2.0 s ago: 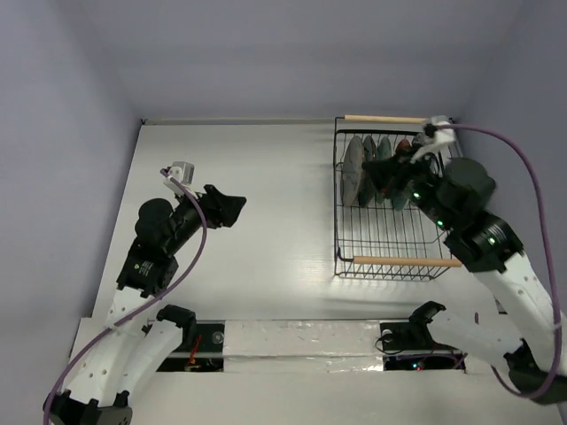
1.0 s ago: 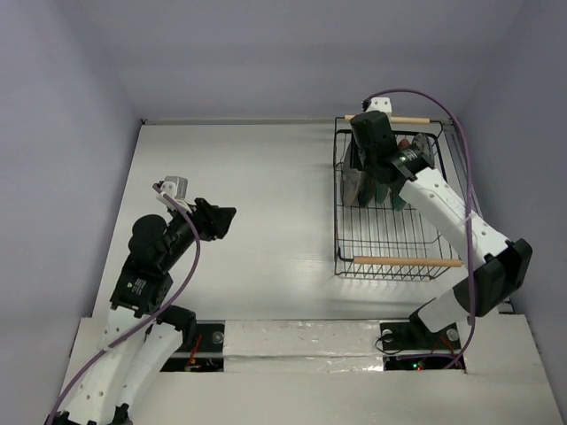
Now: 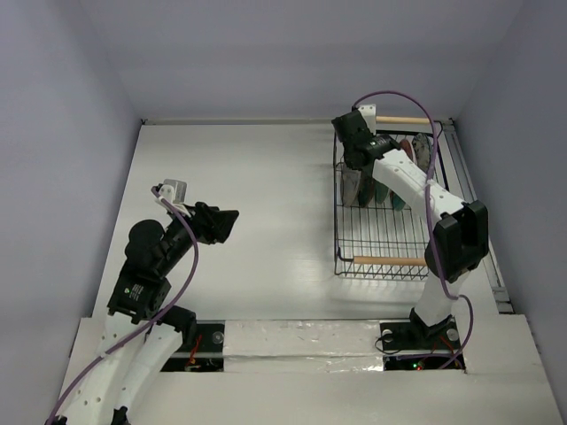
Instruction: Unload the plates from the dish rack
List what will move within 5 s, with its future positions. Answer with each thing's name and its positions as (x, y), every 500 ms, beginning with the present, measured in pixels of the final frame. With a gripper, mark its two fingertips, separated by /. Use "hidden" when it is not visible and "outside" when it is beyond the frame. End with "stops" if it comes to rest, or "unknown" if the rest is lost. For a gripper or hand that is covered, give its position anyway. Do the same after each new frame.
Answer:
grey plate with deer pattern: (353, 171) (357, 166) (334, 140) (248, 163) (232, 189) (238, 203) stops
left gripper: (239, 212)/(235, 214) (241, 212)/(237, 215) (240, 212)/(236, 214) (237, 210)/(232, 212) (237, 210)/(232, 212) (237, 210)/(232, 212) (236, 210)/(231, 212) (229, 209)/(224, 212) stops
right gripper: (347, 165)/(358, 166) (353, 163)/(358, 164) (343, 147)/(348, 148) (267, 156)/(271, 160) (252, 182)/(255, 187) (259, 203)/(263, 207) (256, 210)/(269, 212) (338, 162)/(352, 167) (356, 170)/(372, 172) (361, 170)/(373, 172) (372, 163)/(377, 164)

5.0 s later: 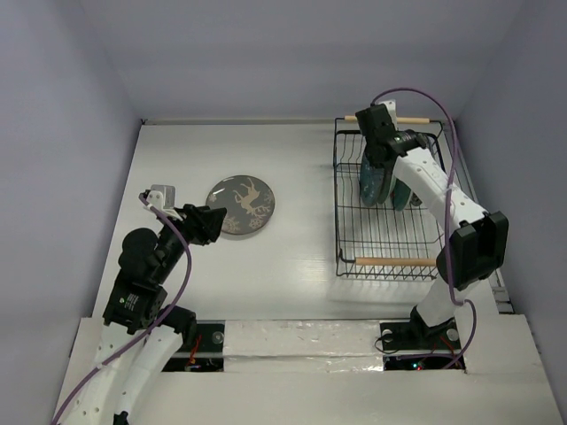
dark teal plate: (372, 169) (350, 143) (279, 147) (238, 186) (236, 195) (240, 201) stops
mint green plate with flower: (384, 170) (384, 170) (384, 170) (384, 170) (384, 170) (384, 170) (384, 170) (384, 170) (384, 170) (389, 166) (400, 156)
left gripper: (227, 209)/(222, 212) (226, 209)/(222, 211) (222, 208)/(218, 211) (216, 209)/(212, 212) stops
right gripper: (371, 164)/(377, 165) (360, 145)/(365, 148) (302, 147)/(307, 151) (259, 182)/(264, 186) (254, 192)/(262, 197) (254, 198)/(268, 204) (279, 193)/(295, 197) (344, 167)/(360, 173) (373, 168)/(387, 171) (382, 175)/(391, 176) (394, 171)/(400, 173)

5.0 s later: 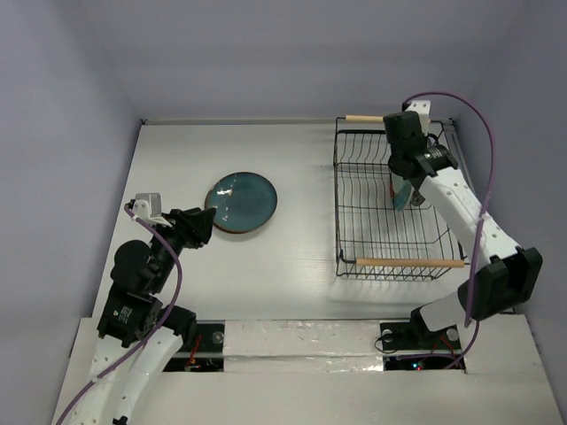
mint green plate with flower: (400, 156) (315, 128) (239, 181) (238, 187) (240, 195) (244, 199) stops
right gripper: (394, 171)/(400, 173) (326, 140)/(330, 146) (252, 185)/(258, 189) (250, 191)/(256, 194) (250, 199)/(257, 203) (248, 206)/(262, 209) (248, 211)/(266, 212) (253, 214)/(269, 213) (323, 165)/(336, 169) (395, 170)/(411, 175) (393, 176)/(407, 178)

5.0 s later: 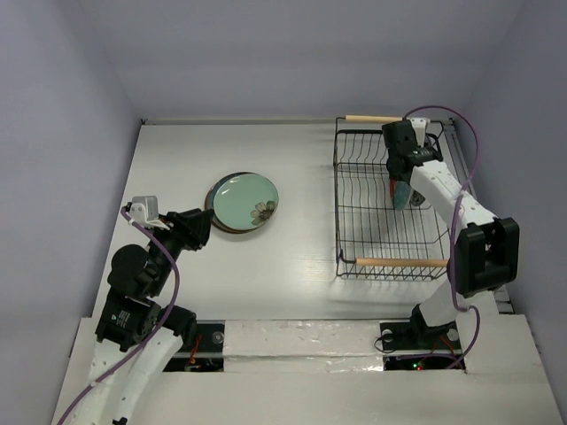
red plate with turquoise flower: (404, 174) (405, 174) (393, 154) (317, 145) (243, 186) (240, 191) (243, 195) stops
right gripper: (392, 176)/(407, 178) (399, 175)/(406, 177) (396, 161)/(401, 164) (337, 152)/(341, 157) (263, 185)/(268, 189) (258, 190)/(263, 194) (255, 197)/(269, 200) (297, 182)/(313, 185) (361, 164)/(376, 168) (406, 176)/(423, 182) (411, 176)/(421, 178)

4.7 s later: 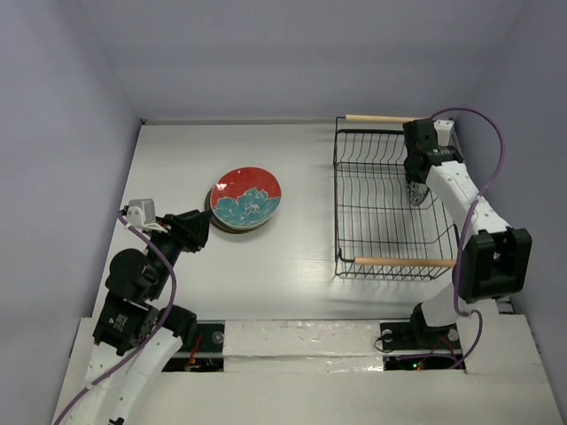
white plate with blue floral rim: (421, 169) (420, 168) (427, 152) (382, 129) (282, 147) (235, 184) (238, 190) (242, 194) (246, 196) stops
right gripper: (408, 179)/(423, 182) (412, 174)/(420, 176) (423, 165)/(428, 166) (391, 149)/(397, 153) (306, 163)/(311, 168) (258, 193)/(264, 196) (258, 199)/(264, 202) (255, 200)/(270, 205) (264, 197)/(286, 201) (331, 173)/(345, 187) (447, 169)/(447, 199)

